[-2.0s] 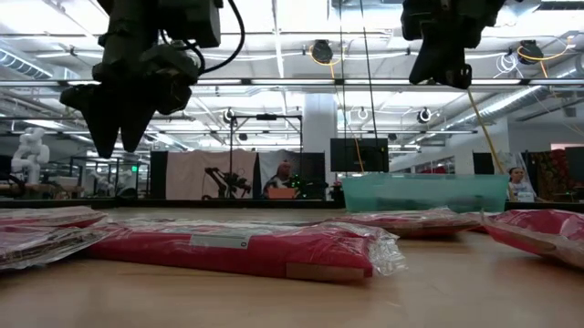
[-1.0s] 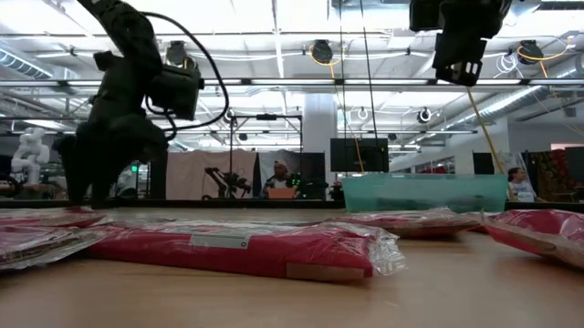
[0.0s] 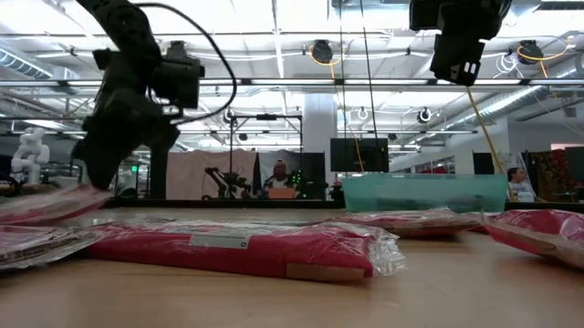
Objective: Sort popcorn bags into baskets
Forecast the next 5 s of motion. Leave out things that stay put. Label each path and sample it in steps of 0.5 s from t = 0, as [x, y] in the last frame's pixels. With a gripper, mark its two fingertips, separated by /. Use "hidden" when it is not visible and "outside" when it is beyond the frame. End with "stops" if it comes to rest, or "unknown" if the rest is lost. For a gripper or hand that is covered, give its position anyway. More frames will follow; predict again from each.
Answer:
red popcorn bag: [47, 207] [55, 217] [55, 219] [122, 206] [242, 153] [286, 91] [305, 35] [307, 6] hidden hidden hidden
robot's left gripper: [96, 192]/[97, 192] [41, 175]/[49, 169] [52, 222]/[66, 210] [130, 201]/[130, 201] [232, 111]/[232, 111] [264, 49]/[264, 49] [275, 20]/[275, 20] outside outside outside outside
robot's right gripper: [434, 69]/[434, 69] [436, 71]/[436, 71] [444, 76]/[444, 76] [431, 82]/[431, 82] [391, 61]/[392, 66] [333, 10]/[340, 28] [326, 3]/[334, 17] outside/[338, 5] outside outside/[309, 2] outside

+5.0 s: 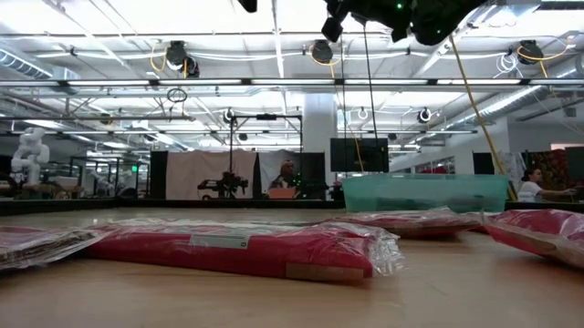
red popcorn bag: hidden hidden [372, 34] [386, 93] [391, 137] [392, 165] [397, 175] [402, 181] [405, 185] [407, 189] [409, 192]
robot's left gripper: outside outside [270, 73]/[284, 54] [226, 115]/[239, 106] [227, 117]/[237, 107] [227, 116]/[237, 106] [230, 114]/[241, 104] [237, 111]/[248, 101] stops
robot's right gripper: outside outside [368, 30]/[368, 31] [374, 88]/[374, 89] [383, 142]/[384, 142] [380, 167]/[381, 167] [380, 175]/[384, 179] [391, 179]/[401, 187] [388, 184]/[398, 189] [400, 183]/[412, 188] [394, 185]/[404, 189]

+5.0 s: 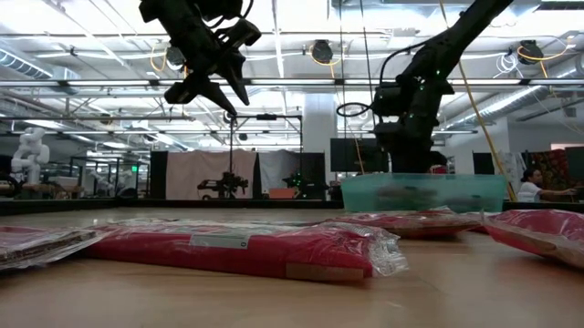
red popcorn bag: [35, 247] [35, 247] [35, 247] [35, 247] [35, 247] [35, 247] [30, 238] [32, 213] [169, 164] [186, 156] [199, 151]
robot's left gripper: [236, 114]/[247, 105] [218, 122]/[228, 115] [167, 129]/[171, 119] [135, 120]/[138, 97] [93, 108]/[94, 60] outside outside [13, 209]/[9, 209] [154, 126]/[154, 126] [181, 118]/[181, 118] [192, 118]/[192, 118]
robot's right gripper: [394, 185]/[404, 189] [372, 109]/[381, 121] [370, 70]/[380, 83] [354, 55]/[363, 72] [374, 31]/[379, 53] [402, 14]/[403, 38] [404, 14]/[406, 37] [389, 30]/[393, 51] [359, 46]/[366, 65] [297, 43]/[305, 64] [241, 89]/[254, 110]

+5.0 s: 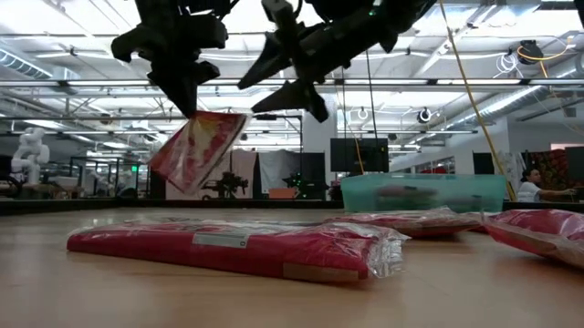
red popcorn bag: [199, 151] [217, 149] [232, 142] [289, 116] [328, 76] [327, 26] [322, 10] [313, 30] [316, 44] [329, 49] [342, 55]
robot's left gripper: [192, 118]/[192, 118] [202, 118]/[202, 118] [215, 113]/[215, 113] [218, 107]/[223, 99] [266, 60]/[274, 46] [307, 37]/[316, 4] [319, 16]/outside [309, 28]/[309, 26] [315, 41]/[315, 39] [324, 47]/[325, 44] [326, 59]/[328, 48]
robot's right gripper: [241, 89]/[254, 110] [227, 122]/[246, 146] [238, 133]/[238, 135] [304, 109]/[304, 110] [337, 66]/[337, 66] [334, 13]/[334, 14] [327, 11]/[327, 12] [328, 25]/[329, 33] [339, 25]/[341, 41] [347, 28]/[347, 35] [352, 42]/[352, 42]

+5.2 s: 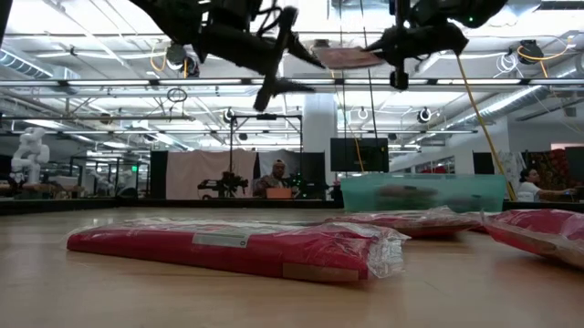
red popcorn bag: [348, 57] [406, 120] [446, 153] [452, 162] [455, 166] [460, 178] [464, 190] [464, 191] [464, 194] stops
robot's left gripper: [317, 88]/[325, 67] [300, 119]/[315, 91] [304, 105]/[313, 81] [306, 99]/[313, 77] [306, 98]/[313, 76] [306, 94]/[312, 71] [302, 96]/[307, 73] [283, 117]/[289, 97] [271, 124]/[279, 103] [266, 123]/[274, 101] [182, 166]/[184, 147]
robot's right gripper: [361, 52]/[361, 52] [419, 117]/[419, 117] [445, 134]/[445, 134] [448, 139]/[448, 139] [449, 143]/[449, 143] [453, 157]/[457, 159] [452, 154]/[461, 155] [421, 158]/[425, 159] [442, 190]/[442, 190] [438, 180]/[438, 180] [413, 115]/[413, 115]

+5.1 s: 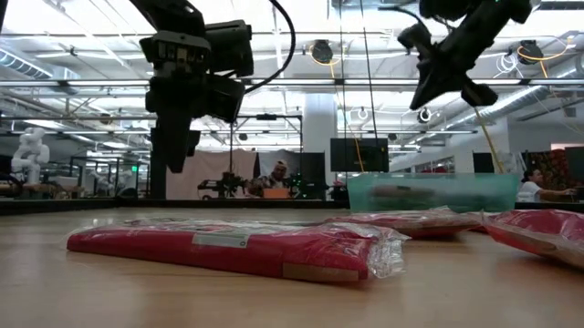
red popcorn bag: [241, 249] [241, 249] [241, 249] [241, 249] [281, 254] [297, 223] [291, 183] [280, 181] [284, 216] stops
robot's left gripper: [177, 170]/[178, 150] [173, 171]/[176, 143] [135, 172]/[173, 140] [157, 193]/[193, 172] [173, 247]/[223, 222] [253, 206]/[253, 205] [281, 130]/[282, 129] [283, 92]/[283, 92] [256, 128]/[258, 125] [242, 193]/[250, 188] [226, 202]/[237, 197]
robot's right gripper: [412, 110]/[412, 110] [392, 98]/[393, 98] [400, 78]/[400, 78] [411, 70]/[411, 70] [431, 64]/[431, 65] [421, 58]/[422, 58] [384, 60]/[386, 64] [309, 91]/[314, 111] [281, 121]/[290, 140] [319, 128]/[332, 148] [330, 132]/[344, 153]

